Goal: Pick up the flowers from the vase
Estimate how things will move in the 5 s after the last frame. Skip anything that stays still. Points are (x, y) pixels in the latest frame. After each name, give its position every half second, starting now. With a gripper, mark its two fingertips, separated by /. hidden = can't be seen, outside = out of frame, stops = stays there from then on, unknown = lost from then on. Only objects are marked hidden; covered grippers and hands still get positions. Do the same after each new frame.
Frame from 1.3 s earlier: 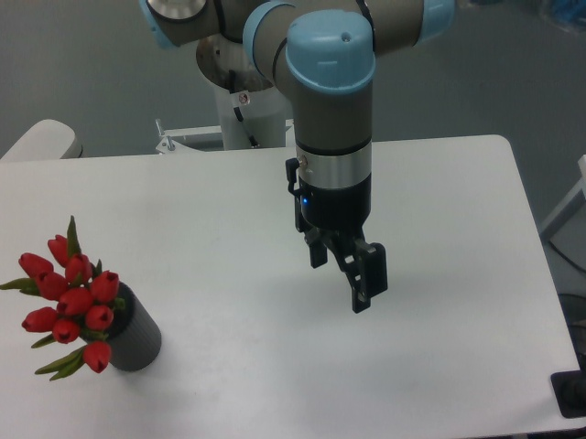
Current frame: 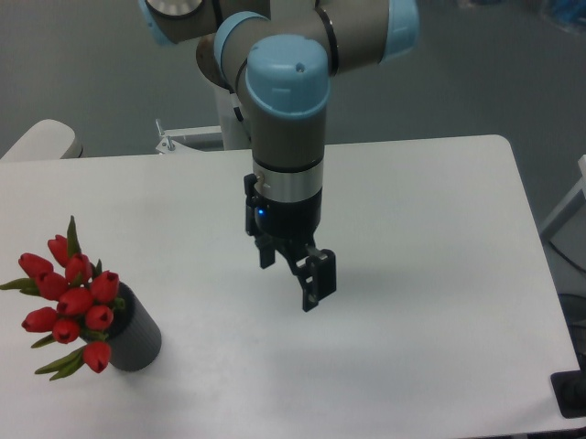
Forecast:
bouquet of red tulips: (72, 302) (72, 302) (72, 302) (72, 302) (72, 302) (72, 302) (72, 302) (72, 302) (71, 301) (66, 300) (60, 296)
gripper: (311, 306)/(271, 267) (263, 300)/(216, 263) (209, 299)/(167, 254) (177, 302)/(138, 255) (150, 314)/(116, 266) (131, 324)/(100, 274) (118, 328)/(89, 278) (114, 328)/(88, 283) (105, 326)/(82, 286) (100, 323)/(82, 290) (95, 319)/(82, 295)

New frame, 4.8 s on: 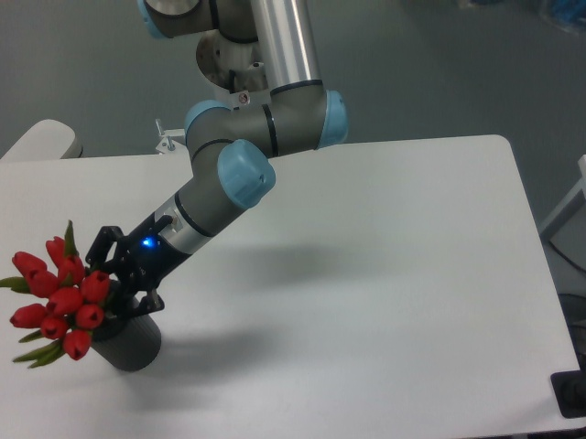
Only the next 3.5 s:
bouquet of red tulips: (62, 300) (57, 291) (52, 282) (47, 273) (60, 260) (126, 260) (236, 284) (294, 286)
gripper: (97, 320)/(82, 294) (95, 318)/(82, 295) (82, 308)/(67, 285) (72, 300)/(53, 276) (72, 289)/(51, 265) (135, 298)/(112, 275) (255, 329)/(232, 309) (311, 329)/(287, 312)

